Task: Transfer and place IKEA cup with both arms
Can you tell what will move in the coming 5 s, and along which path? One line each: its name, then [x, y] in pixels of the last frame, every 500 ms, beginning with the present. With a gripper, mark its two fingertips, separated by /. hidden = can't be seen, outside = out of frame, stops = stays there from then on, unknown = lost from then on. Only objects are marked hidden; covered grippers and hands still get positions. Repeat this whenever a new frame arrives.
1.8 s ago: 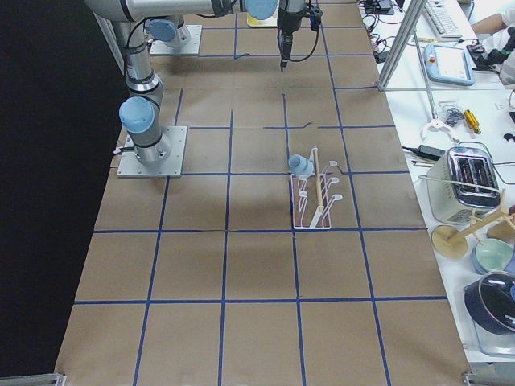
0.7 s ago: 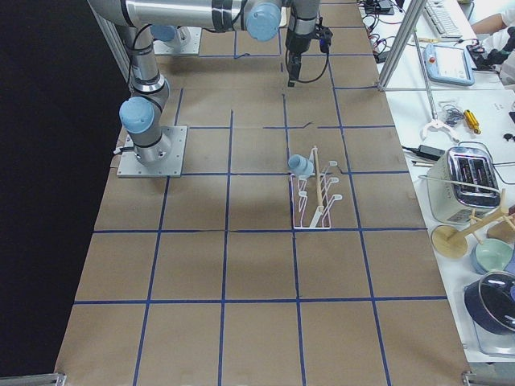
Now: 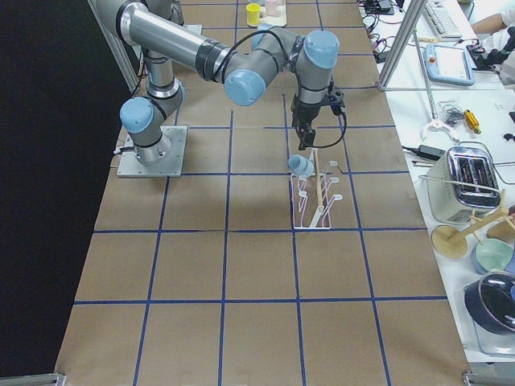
light blue cup: [301, 166] [301, 166] [301, 166] [301, 166] [301, 166] [301, 165] [301, 162] [296, 149] [292, 136] hidden hidden
robot's right gripper: [296, 127]/[302, 149] [293, 144]/[300, 165] [290, 147]/[296, 168] [291, 152]/[298, 172] [292, 154]/[298, 174] [294, 158]/[298, 173] [294, 157]/[299, 171] [292, 147]/[296, 161] [285, 129]/[290, 143] [271, 90]/[275, 107] [265, 50]/[267, 69]

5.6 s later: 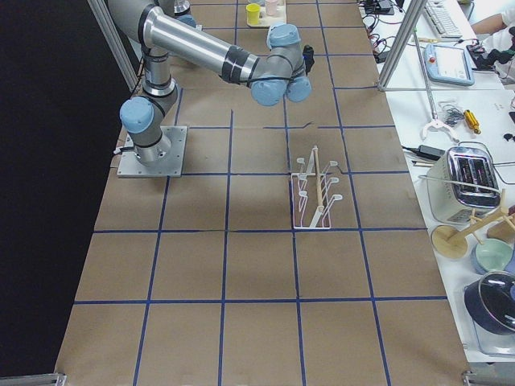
robot's left gripper: outside outside outside outside outside outside outside outside outside [257, 0]/outside [263, 1]/[263, 1]
robot's right gripper: [273, 29]/[272, 46] [263, 9]/[262, 25] outside/[254, 16] outside/[256, 11] outside/[257, 9] outside/[258, 9] outside/[260, 11] outside/[267, 19] [272, 9]/[270, 34] [278, 33]/[278, 57] [284, 49]/[286, 68]

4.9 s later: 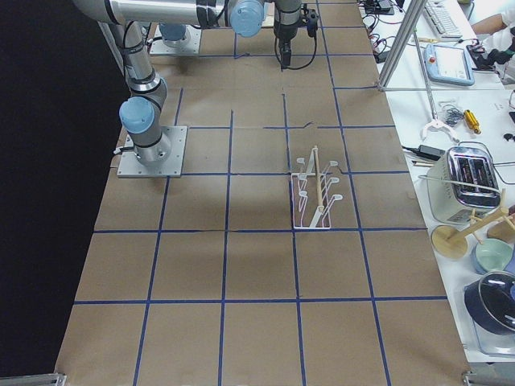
robot's left gripper: [260, 2]/[260, 2] outside outside [274, 3]/[274, 4] [273, 7]/[273, 7] [274, 9]/[274, 9] [273, 9]/[274, 11] [274, 4]/[276, 11] outside/[278, 1] outside outside
robot's right gripper: [282, 46]/[284, 67] [292, 51]/[293, 68] stops

